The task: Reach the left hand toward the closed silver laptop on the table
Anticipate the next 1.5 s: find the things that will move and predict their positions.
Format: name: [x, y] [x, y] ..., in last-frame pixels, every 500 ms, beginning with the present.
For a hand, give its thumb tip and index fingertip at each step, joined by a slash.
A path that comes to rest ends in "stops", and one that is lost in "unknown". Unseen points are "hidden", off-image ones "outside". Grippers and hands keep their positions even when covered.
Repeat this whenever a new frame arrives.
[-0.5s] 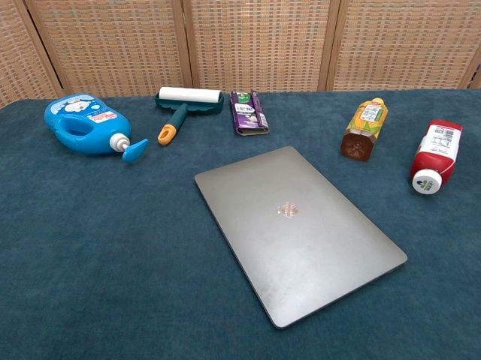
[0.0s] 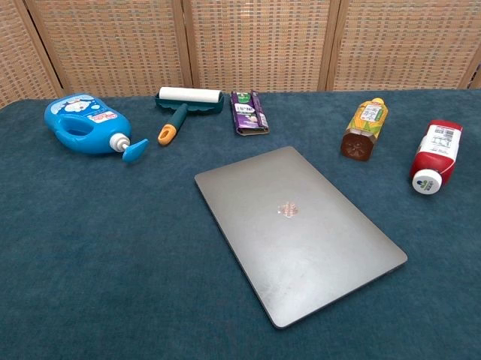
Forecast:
robot left hand: outside [111, 164]/[169, 146] [215, 190]/[259, 180] [243, 203]/[278, 198]

